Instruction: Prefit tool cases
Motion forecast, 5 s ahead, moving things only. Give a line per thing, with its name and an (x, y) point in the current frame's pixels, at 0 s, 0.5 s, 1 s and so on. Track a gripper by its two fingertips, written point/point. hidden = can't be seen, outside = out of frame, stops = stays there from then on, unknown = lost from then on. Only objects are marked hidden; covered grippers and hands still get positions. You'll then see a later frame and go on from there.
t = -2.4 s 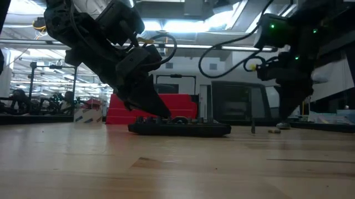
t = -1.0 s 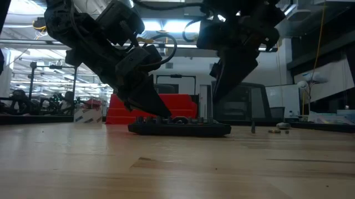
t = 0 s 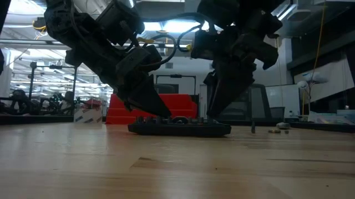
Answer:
metal shaft bit: hidden hidden (216, 122) (244, 124) (271, 126) (282, 131) (284, 132) stops
right gripper: (212, 118)/(207, 115) (211, 120)/(207, 117) (216, 121)/(212, 120) (243, 123)/(240, 121) (271, 125)/(268, 122) (275, 125)/(273, 123) (239, 95)/(236, 92) (207, 108)/(203, 106) (207, 116)/(204, 113) (209, 126)/(205, 123) (210, 117)/(206, 114)

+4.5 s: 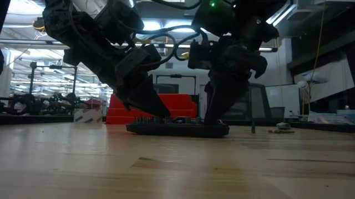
black tool case: (177, 128) (180, 123) (184, 125) (200, 128) (202, 128) (208, 128) (215, 128) (214, 128) (212, 128) (210, 129) (206, 129)
slim dark tool bit: (253, 127) (253, 127) (253, 127) (253, 127) (254, 127) (268, 132) (271, 133) (271, 133) (272, 133) stops
left gripper: (167, 118)/(170, 115) (169, 117)/(172, 113) (169, 117)/(172, 113) (182, 101)/(185, 97) (187, 124)/(191, 115) (187, 125)/(191, 116) (185, 109)/(188, 105) (179, 100)/(181, 96) (170, 111)/(174, 107) (162, 122)/(166, 118) (155, 128)/(158, 124)
right gripper: (209, 126)/(205, 123) (210, 117)/(206, 114) (214, 119)/(210, 117) (211, 121)/(207, 118) (204, 106)/(201, 104) (246, 111)/(242, 109) (280, 121)/(277, 118) (273, 126)/(271, 124) (268, 130)/(264, 126) (262, 133)/(258, 129) (257, 135)/(252, 130)

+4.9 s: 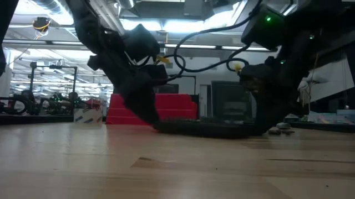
black tool case: (205, 129) (208, 129) (210, 130) (211, 130) (210, 130) (209, 130) (208, 130) (209, 130) (212, 130) stops
left gripper: (155, 127)/(159, 123) (152, 131)/(156, 128) (152, 131)/(156, 128) (165, 116)/(168, 112) (181, 108)/(184, 104) (183, 112)/(187, 108) (186, 116)/(190, 112) (189, 122)/(194, 119) stops
right gripper: (257, 135)/(253, 131) (255, 132)/(250, 128) (252, 123)/(248, 119) (251, 99)/(246, 96) (244, 108)/(234, 107) (243, 117)/(234, 116) (243, 127)/(234, 125) (241, 127)/(235, 125) (233, 118)/(229, 115) (258, 109)/(255, 107) (284, 120)/(281, 118)

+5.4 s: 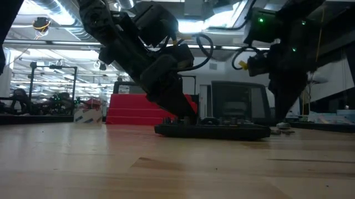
black tool case: (212, 130) (212, 130) (212, 130) (213, 130) (213, 130) (214, 130) (221, 130) (228, 130) (232, 130) stops
left gripper: (191, 123)/(196, 120) (191, 123)/(196, 120) (191, 123)/(196, 120) (191, 123)/(196, 120) (192, 123)/(197, 120) (193, 121)/(198, 118) (200, 110)/(204, 107) (206, 100)/(210, 97) (199, 103)/(202, 99) (197, 117)/(201, 113) (201, 116)/(205, 112)
right gripper: (280, 123)/(276, 121) (246, 108)/(241, 106) (244, 118)/(239, 116) (243, 124)/(238, 121) (259, 120)/(255, 118) (278, 120)/(274, 117) (263, 106)/(259, 104) (248, 93)/(244, 91) (245, 93)/(241, 91) (248, 107)/(243, 105) (258, 114)/(250, 112)

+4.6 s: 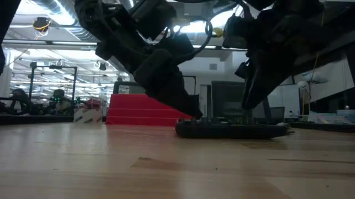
left gripper: (199, 119)/(202, 115) (201, 116)/(206, 112) (204, 121)/(208, 116) stops
right gripper: (248, 110)/(243, 108) (260, 114)/(252, 113) (258, 114)/(250, 113) (262, 126)/(251, 123) (255, 126)/(246, 123) (249, 120)/(243, 118) (254, 117)/(249, 115) (279, 117)/(276, 115) (265, 115)/(260, 113) (251, 113)/(245, 111) (248, 115)/(241, 113)

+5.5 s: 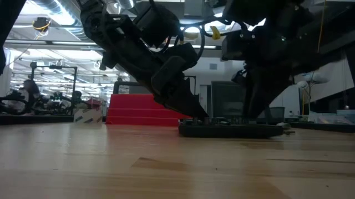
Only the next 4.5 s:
dark metal socket: (245, 121) (245, 121) (245, 122) (256, 116) (267, 113) (268, 116) hidden hidden hidden hidden
right gripper: (252, 120)/(243, 117) (249, 122)/(242, 119) (247, 124)/(242, 121) (257, 116)/(253, 114) (268, 109)/(265, 107) (260, 104)/(256, 102) (245, 101)/(241, 98) (244, 116)/(239, 113) (247, 123)/(240, 119) (244, 124)/(240, 121)

